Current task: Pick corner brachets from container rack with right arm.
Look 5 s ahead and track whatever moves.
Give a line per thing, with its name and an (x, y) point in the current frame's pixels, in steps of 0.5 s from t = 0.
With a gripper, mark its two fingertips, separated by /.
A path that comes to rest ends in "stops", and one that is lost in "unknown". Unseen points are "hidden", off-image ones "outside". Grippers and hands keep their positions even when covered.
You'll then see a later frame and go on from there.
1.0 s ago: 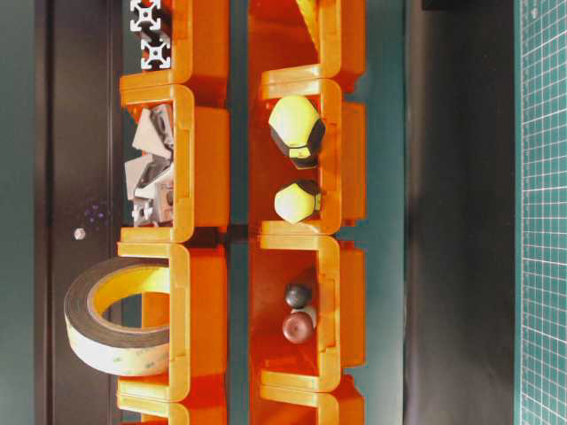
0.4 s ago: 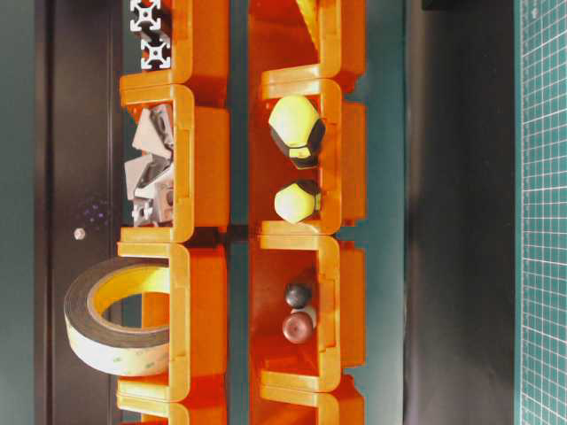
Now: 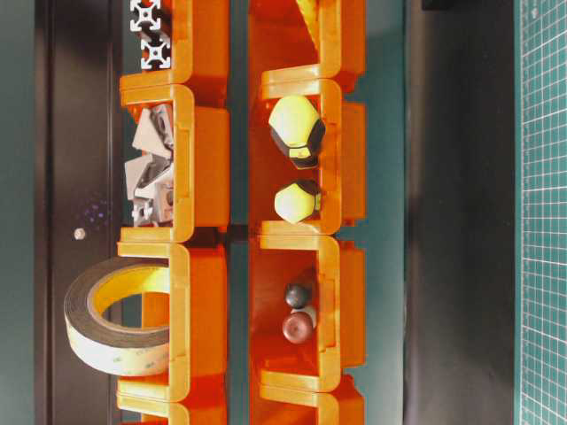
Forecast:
silver metal corner bracket: (146, 176) (146, 176) (146, 176) (147, 176) (147, 176) (149, 176) (147, 175) (80, 166) hidden hidden hidden
black robot gripper: outside outside (83, 125)/(82, 121) (120, 155)/(121, 147) (150, 178)/(153, 167) (156, 176)/(158, 168) (155, 175)/(157, 169) (76, 174)/(77, 169) outside outside outside

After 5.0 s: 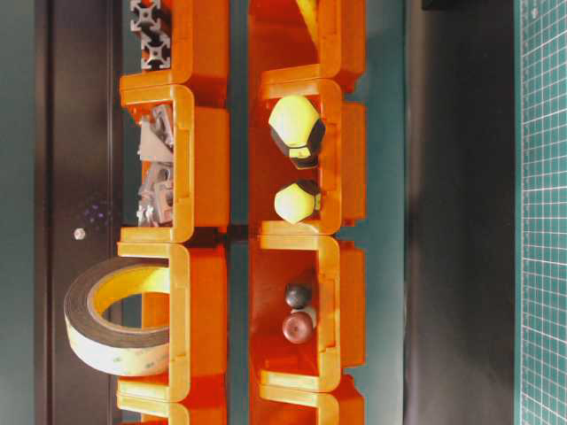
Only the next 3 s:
silver metal corner bracket: hidden hidden (555, 174) (560, 193) hidden hidden hidden
black robot gripper: outside outside (549, 208)/(561, 189) (545, 229)/(565, 203) (524, 239)/(565, 197) outside outside

